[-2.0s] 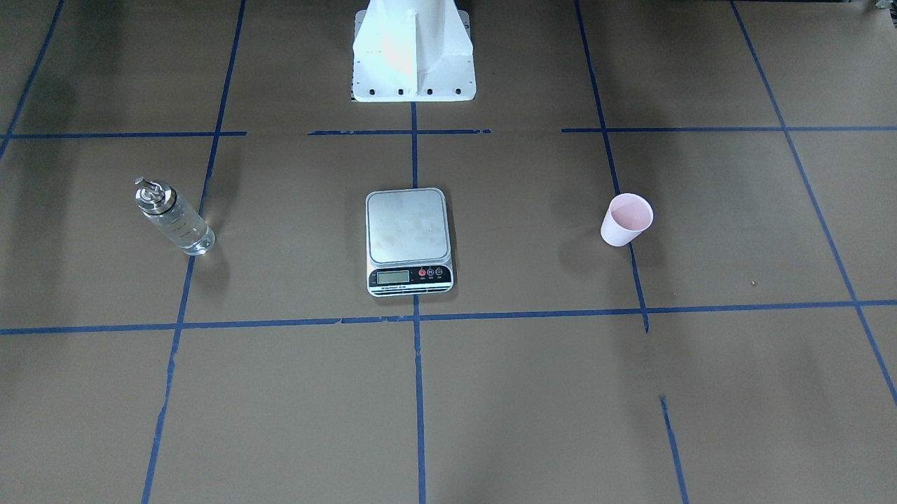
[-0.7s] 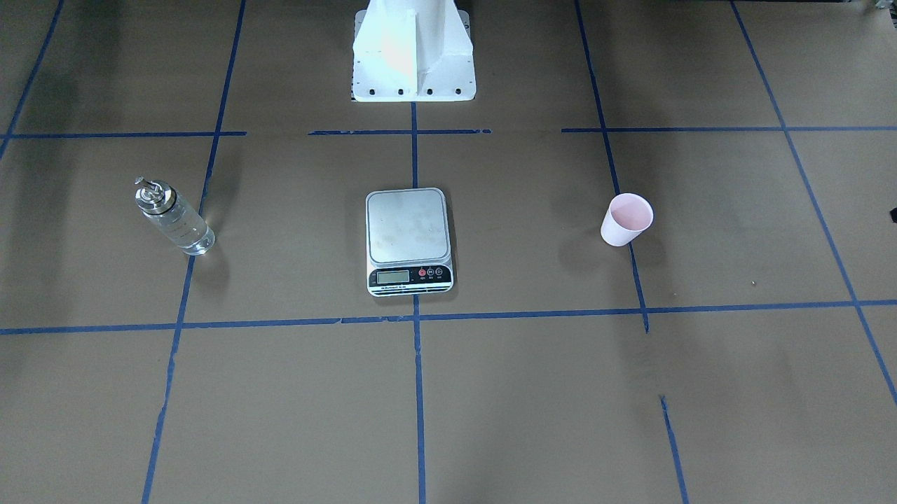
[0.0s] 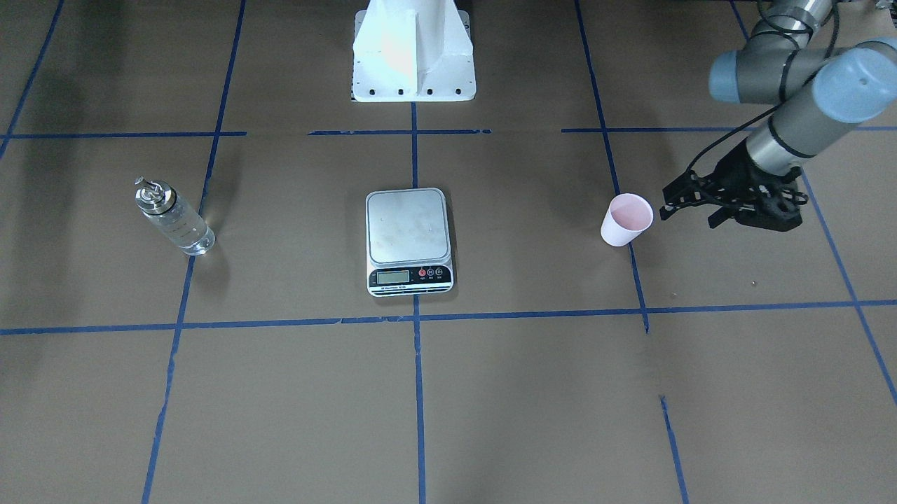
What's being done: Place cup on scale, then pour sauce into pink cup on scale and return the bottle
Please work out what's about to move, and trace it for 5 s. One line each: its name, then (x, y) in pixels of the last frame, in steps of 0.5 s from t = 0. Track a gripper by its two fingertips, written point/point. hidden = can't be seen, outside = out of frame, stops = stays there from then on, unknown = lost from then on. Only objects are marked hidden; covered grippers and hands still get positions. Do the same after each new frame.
pink cup: (625, 221) (625, 221) (622, 218) (618, 213) (596, 205) (501, 186) (473, 193) (432, 202) (405, 209) stops
robot's left gripper: (713, 225)/(668, 217) (677, 225)/(632, 218) (668, 225)/(630, 220) (657, 228)/(640, 226) (623, 203)/(621, 203) (515, 185)/(513, 186) (444, 206)/(442, 206) (429, 205)/(427, 206) (423, 203)/(421, 203) (425, 207)/(423, 207) (427, 209)/(422, 209)

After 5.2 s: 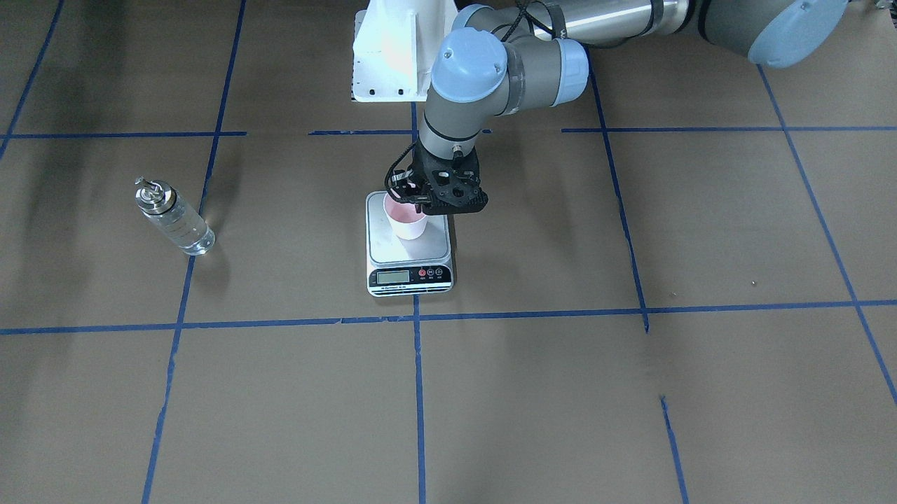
robot's left gripper: (428, 208)/(416, 209) (439, 193)/(420, 193) (490, 202)/(464, 201) (528, 219)/(491, 218) (544, 228)/(505, 228) (592, 245)/(550, 243) stops
robot's right gripper: outside (5, 233)/outside (78, 197)/(27, 220) (146, 171)/(96, 193) (195, 170)/(143, 183) (202, 186)/(147, 195) (191, 211)/(135, 215) (191, 212)/(136, 215) (198, 221)/(144, 224) (202, 229)/(148, 232) (203, 232)/(149, 235)

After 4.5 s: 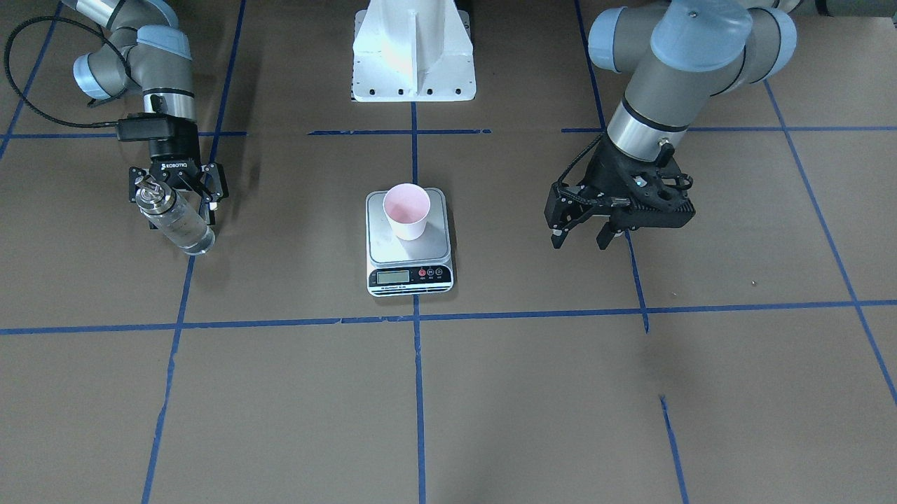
clear glass bottle with metal spout: (177, 218) (177, 218) (177, 218) (180, 217) (182, 216) (194, 213) (223, 206) (252, 198) (278, 200) (304, 203) (308, 206)
robot's left gripper: (597, 246)/(555, 244) (597, 245)/(555, 243) (596, 244)/(554, 242) (597, 238)/(555, 237) (597, 237)/(555, 236) (597, 236)/(554, 235) (599, 235)/(557, 234) (606, 237)/(564, 235) (633, 243)/(586, 238) (693, 251)/(639, 242) (720, 255)/(663, 245)
robot's right gripper: (202, 229)/(148, 232) (203, 232)/(149, 235) (203, 235)/(149, 237) (202, 238)/(153, 240) (195, 243)/(157, 244) (213, 237)/(173, 240) (236, 228)/(193, 228) (268, 226)/(224, 226) (291, 231)/(251, 229) (296, 229)/(265, 221) (295, 231)/(277, 221)

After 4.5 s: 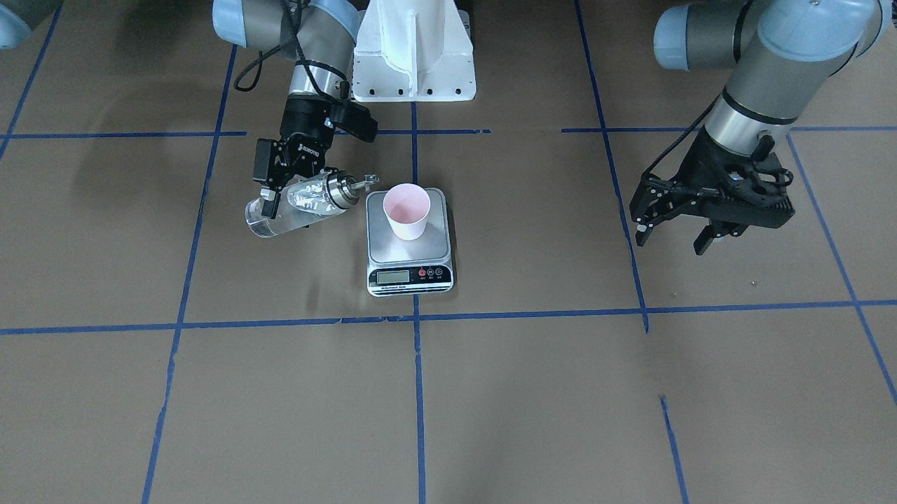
clear glass bottle with metal spout: (304, 203) (308, 206) (313, 209) (317, 211) (317, 210) (317, 209) (316, 207) (313, 201) (309, 195) (303, 190) (288, 187)
robot's left gripper: (693, 251)/(639, 242) (720, 255)/(663, 245) (737, 258)/(678, 247) (747, 258)/(685, 246) stops
robot's right gripper: (296, 229)/(265, 221) (295, 231)/(277, 221) (294, 233)/(281, 223) (292, 236)/(286, 225) (291, 235)/(287, 223) (288, 233)/(288, 220) (287, 230)/(288, 215) (280, 224)/(279, 208) (279, 221)/(266, 205) (306, 216)/(273, 204) (304, 215)/(263, 210)

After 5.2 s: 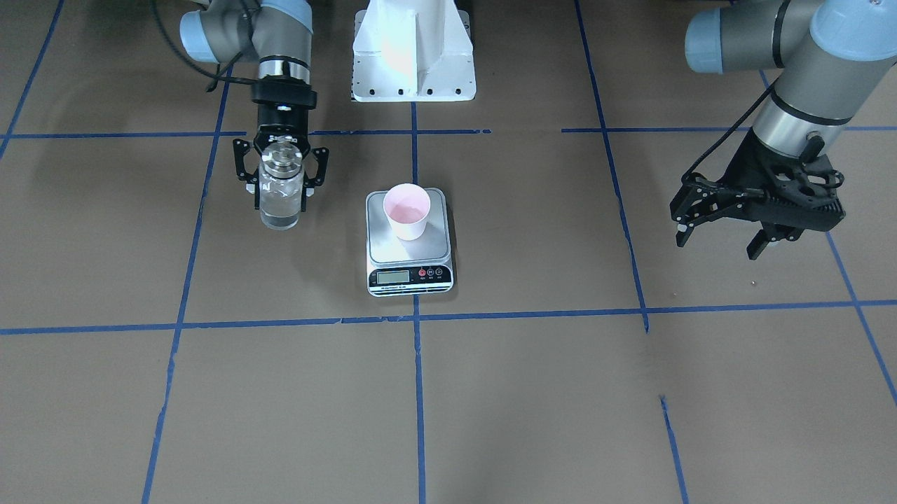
clear glass bottle with metal spout: (282, 186) (249, 200) (216, 213) (192, 223) (190, 227) (189, 230) stops
robot's right gripper: (295, 215)/(254, 212) (260, 216)/(221, 218) (227, 237)/(189, 237) (210, 255)/(172, 252) (206, 258)/(169, 255) (206, 259)/(169, 256) (206, 259)/(169, 256) (206, 261)/(169, 258) (216, 256)/(164, 252) (210, 242)/(156, 239) (207, 217)/(154, 215)

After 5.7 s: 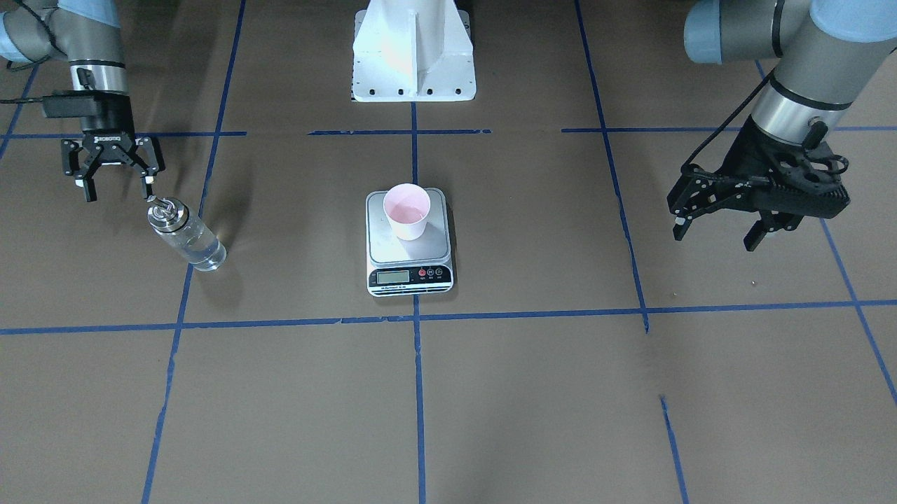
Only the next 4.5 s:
robot's left gripper: (745, 247)/(679, 237) (747, 250)/(682, 240) (792, 264)/(727, 252) outside outside outside outside outside outside outside
robot's right gripper: (129, 205)/(74, 207) (20, 248)/outside outside outside outside outside outside outside outside outside

